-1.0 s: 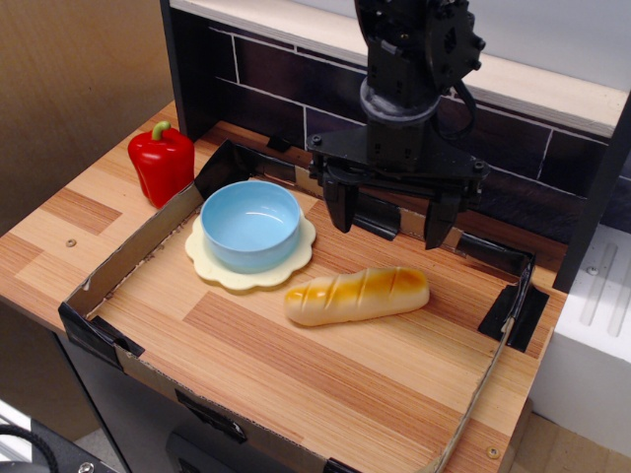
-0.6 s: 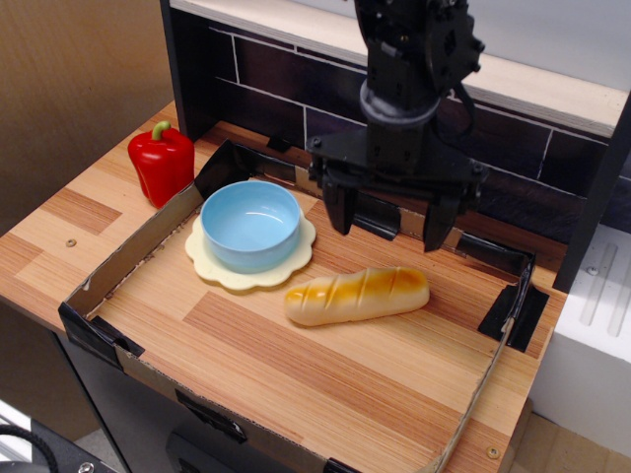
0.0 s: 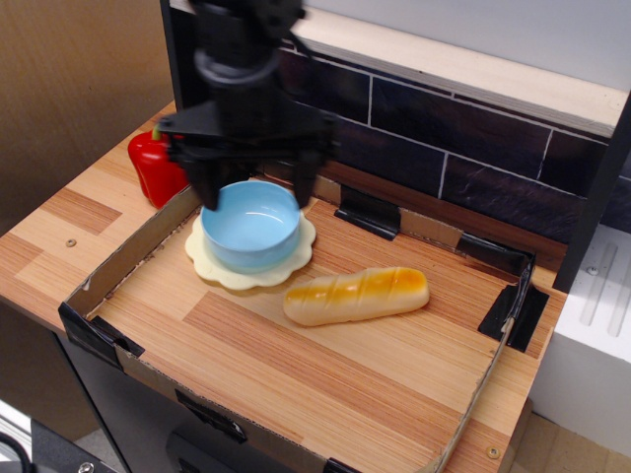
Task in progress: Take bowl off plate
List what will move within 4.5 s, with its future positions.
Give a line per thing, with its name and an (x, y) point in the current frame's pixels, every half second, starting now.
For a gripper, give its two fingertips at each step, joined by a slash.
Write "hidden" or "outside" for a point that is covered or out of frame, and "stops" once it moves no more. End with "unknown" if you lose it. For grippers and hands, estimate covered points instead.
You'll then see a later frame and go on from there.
light blue bowl: (251, 226) (251, 226) (251, 226) (253, 226) (239, 226) (220, 234) (195, 270) (176, 302) (180, 316) (181, 316)
black robot gripper: (210, 209)/(302, 207) (168, 223)/(252, 211) (177, 247)/(246, 233) (196, 254)/(232, 244) (182, 248)/(203, 243) (158, 250)/(173, 247) (132, 280)/(148, 279) (113, 305)/(130, 307) (114, 307)/(144, 313) (106, 271)/(182, 277)

